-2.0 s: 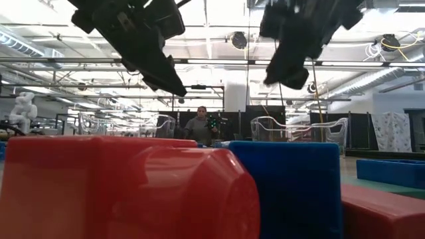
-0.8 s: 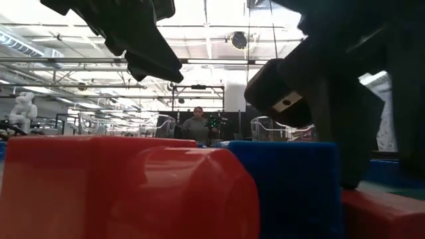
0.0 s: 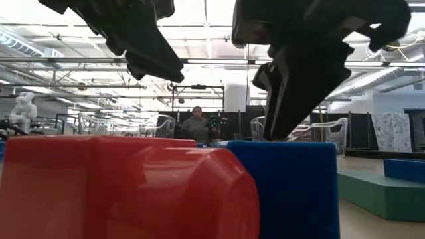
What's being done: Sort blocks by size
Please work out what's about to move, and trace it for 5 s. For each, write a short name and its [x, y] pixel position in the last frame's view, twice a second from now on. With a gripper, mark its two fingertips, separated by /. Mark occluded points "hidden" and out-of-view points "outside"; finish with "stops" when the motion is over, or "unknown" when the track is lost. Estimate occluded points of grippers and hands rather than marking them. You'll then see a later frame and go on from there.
robot's left gripper: [183, 80]/[182, 70] [183, 81]/[183, 72] [183, 83]/[184, 75] [182, 85]/[182, 77] [181, 86]/[181, 78] [180, 87]/[181, 79] [158, 108]/[158, 107] [154, 111]/[154, 111] stops
robot's right gripper: [274, 135]/[269, 136] [311, 151]/[270, 141] [296, 169]/[264, 161] [279, 164]/[273, 162] [292, 122]/[290, 122] [264, 94]/[263, 94] [229, 139]/[231, 136] [229, 149]/[231, 148] [229, 158]/[230, 156] [236, 153]/[236, 153] [269, 106]/[270, 105]

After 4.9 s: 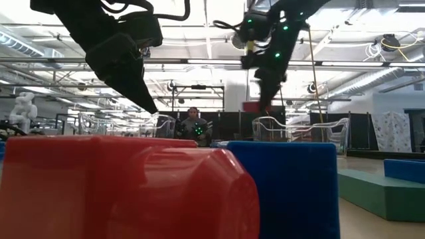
flat red block: [257, 107] [276, 113] hidden hidden hidden hidden hidden hidden hidden hidden hidden
flat green block: [384, 194] [384, 194] [384, 194] [384, 194] [384, 194] [384, 194] [384, 194] [341, 151] [299, 109] [273, 86] [271, 92]
long blue block: [408, 171] [408, 171] [408, 171] [408, 171] [408, 171] [409, 171] [410, 171] [410, 175] [410, 179] stops
robot's left gripper: [156, 111]/[156, 112] [156, 111]/[157, 111] [156, 111]/[157, 111] [156, 111]/[157, 111] [155, 111]/[157, 109] [159, 106]/[161, 103] stops
robot's right gripper: [261, 110]/[261, 110] [277, 113]/[280, 113] [279, 115]/[285, 116] [285, 104]/[287, 107] [317, 47]/[296, 59] [371, 98]/[307, 98] [394, 171]/[320, 161] [360, 187]/[314, 178] [318, 149]/[303, 146] [277, 68]/[273, 69] [275, 75]/[278, 75]

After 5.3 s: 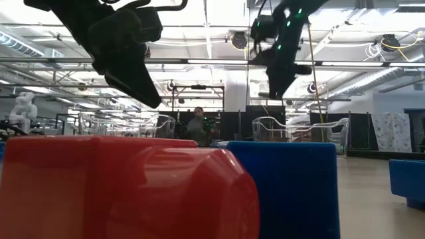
small blue block: hidden hidden hidden hidden hidden hidden hidden hidden hidden [99, 111] [115, 98]
robot's left gripper: [158, 107]/[160, 104] [142, 117]/[144, 116] [94, 107]/[98, 109] [75, 103]/[82, 108] [66, 113]/[77, 120] [51, 139]/[68, 147] [54, 142]/[77, 149] [53, 150]/[74, 157] [60, 146]/[77, 150] [103, 107]/[119, 105] [110, 98]/[126, 100]
robot's right gripper: [272, 98]/[276, 98] [274, 120]/[281, 120] [281, 113]/[287, 117] [247, 93]/[251, 98] [230, 74]/[232, 81] [240, 78]/[241, 82] [237, 76]/[238, 81] [238, 76]/[238, 81] [253, 85]/[252, 89] [259, 75]/[259, 80] [237, 71]/[239, 77]

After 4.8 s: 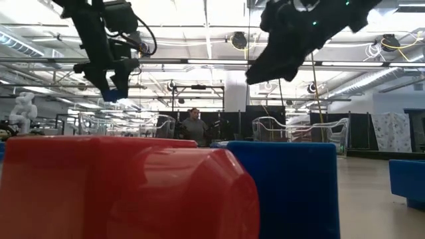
robot's left gripper: [109, 96]/[125, 98] [114, 102]/[128, 105] [110, 107]/[128, 112] [65, 104]/[82, 106] [48, 110]/[67, 113] [38, 122]/[51, 132] [24, 138]/[39, 151] [38, 140]/[52, 151] [58, 131]/[74, 141] [52, 146]/[69, 156] [56, 149]/[62, 153]
robot's right gripper: [246, 76]/[247, 82] [233, 67]/[235, 73] [223, 68]/[226, 74] [222, 70]/[225, 75] [223, 71]/[225, 76] [220, 67]/[222, 71] [222, 75]/[224, 78] stops

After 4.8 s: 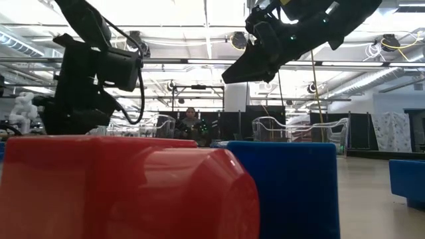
small yellow block: hidden hidden [114, 100] [116, 115] [117, 134] hidden hidden hidden hidden hidden hidden
robot's left gripper: [54, 149]/[65, 156] [74, 134]/[80, 137] [110, 102]/[116, 104] [117, 105]/[124, 108] [113, 107]/[126, 109] [104, 87]/[109, 85] [48, 77]/[36, 69] outside outside outside outside
robot's right gripper: [222, 77]/[224, 80] [222, 77]/[224, 80] [222, 77]/[224, 81] [222, 77]/[224, 81] [222, 77]/[224, 81] [221, 77]/[224, 80] [223, 81]/[226, 84] [225, 85]/[228, 88] [226, 87]/[229, 90] stops

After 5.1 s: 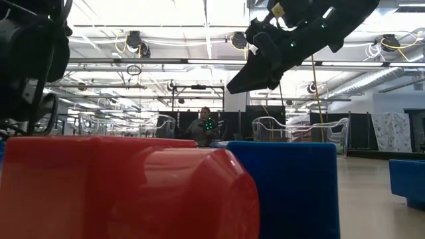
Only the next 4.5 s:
small red block: hidden [48, 112] [84, 105] [120, 104] [127, 123] hidden hidden hidden hidden hidden
robot's left gripper: outside [28, 115]/[13, 119] [94, 102]/[90, 106] [125, 101]/[126, 104] [129, 107]/[132, 109] [124, 109]/[131, 114] [133, 93]/[139, 95] [153, 78]/[159, 77] [161, 95]/[166, 95] [162, 110]/[168, 109]
robot's right gripper: [227, 88]/[230, 91] [227, 87]/[229, 91] [226, 86]/[229, 90] [226, 87]/[229, 90] [225, 93]/[228, 95] [219, 106]/[221, 107] [213, 85]/[209, 87] [224, 131]/[219, 131] [231, 142]/[223, 141] [217, 160]/[214, 158]

